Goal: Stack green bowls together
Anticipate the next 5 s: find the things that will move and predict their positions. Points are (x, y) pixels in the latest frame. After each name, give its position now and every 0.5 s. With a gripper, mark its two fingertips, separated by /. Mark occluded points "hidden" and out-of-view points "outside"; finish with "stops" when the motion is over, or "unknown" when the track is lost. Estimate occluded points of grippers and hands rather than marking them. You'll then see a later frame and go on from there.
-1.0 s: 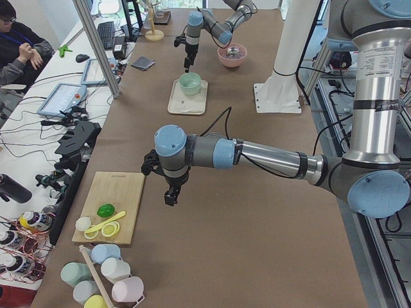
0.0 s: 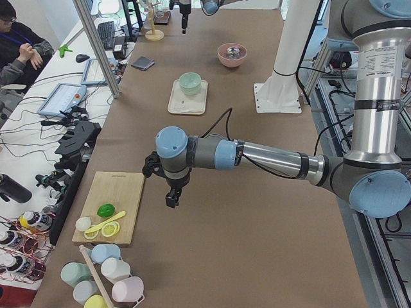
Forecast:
robot's left gripper: (176, 203)/(186, 183) (180, 208)/(190, 187) (189, 217)/(197, 195) (190, 219)/(198, 197) (187, 217)/(195, 195) stops
robot's right gripper: (184, 34)/(186, 28) (190, 17)/(190, 11) (200, 7)/(199, 1) (211, 5)/outside stops

